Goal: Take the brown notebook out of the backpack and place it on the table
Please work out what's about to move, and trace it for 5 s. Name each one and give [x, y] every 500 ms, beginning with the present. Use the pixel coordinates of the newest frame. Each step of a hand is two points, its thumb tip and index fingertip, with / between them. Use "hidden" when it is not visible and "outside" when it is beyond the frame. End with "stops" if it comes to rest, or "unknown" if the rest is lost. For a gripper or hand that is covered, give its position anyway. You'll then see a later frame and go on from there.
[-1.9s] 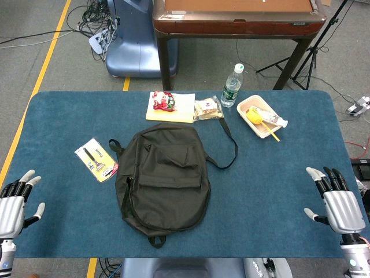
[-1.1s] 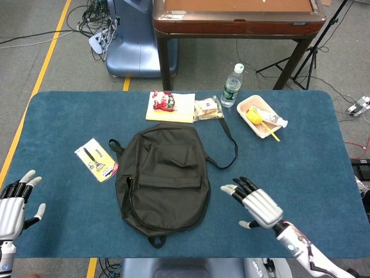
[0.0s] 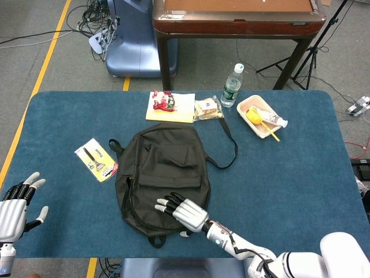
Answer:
left robot hand: [46, 207]/[45, 180] [45, 208]/[44, 181] [47, 208]/[45, 181] [46, 209]/[45, 182] [47, 209]/[46, 182] [55, 200]/[57, 176] [90, 199]/[93, 187] [131, 209]/[137, 202] [143, 210]/[161, 197] [145, 207]/[169, 190] [149, 208]/[173, 191]
right robot hand: [180, 233]/[155, 206] [179, 225]/[156, 197] [182, 223]/[161, 197] [185, 219]/[165, 198] [187, 217]/[170, 199] [186, 204]/[175, 191] [188, 182]/[181, 169] [192, 166]/[186, 151] [193, 162]/[187, 145] stops

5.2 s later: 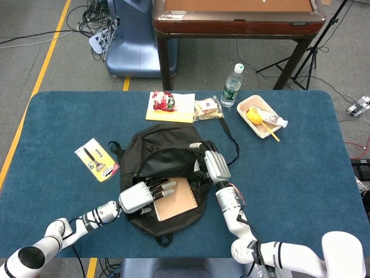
brown spiral notebook: [171, 195] [173, 195] [175, 193] [175, 193] [166, 197] [150, 202] [124, 202] [111, 204] [117, 186] [131, 174] [135, 177]
left robot hand: [151, 209]/[175, 191] [156, 209]/[179, 190] [159, 206]/[180, 188] [161, 201]/[175, 191] [156, 198]/[163, 195] [146, 194]/[151, 190] [124, 191]/[130, 186] [107, 180]/[115, 174] [109, 163]/[115, 153] [127, 152]/[133, 138] [138, 160]/[146, 149]
right robot hand: [196, 161]/[190, 145] [197, 161]/[191, 145] [197, 161]/[191, 145] [197, 160]/[192, 145] [199, 160]/[194, 145] [203, 160]/[197, 144] [199, 164]/[193, 147] [189, 189]/[178, 163] [201, 201]/[187, 163] [226, 191]/[219, 149] [232, 190]/[227, 149]

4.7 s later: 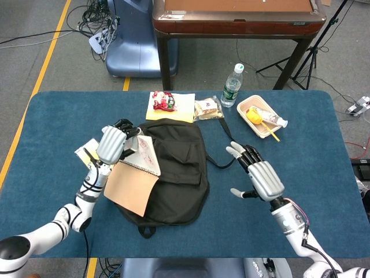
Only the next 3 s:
brown spiral notebook: [135, 171] [134, 181] [130, 189] [128, 191] [125, 193] stops
left robot hand: [134, 150]/[140, 136] [140, 166]/[148, 156] [131, 176]/[139, 153] [125, 183]/[127, 154] [97, 179]/[99, 152] [74, 188]/[73, 162] [58, 199]/[53, 173]
right robot hand: [231, 189]/[226, 148] [232, 191]/[228, 149] [230, 191]/[226, 149] [231, 189]/[228, 147] [247, 190]/[244, 148] [272, 195]/[271, 158] [293, 200]/[294, 168]

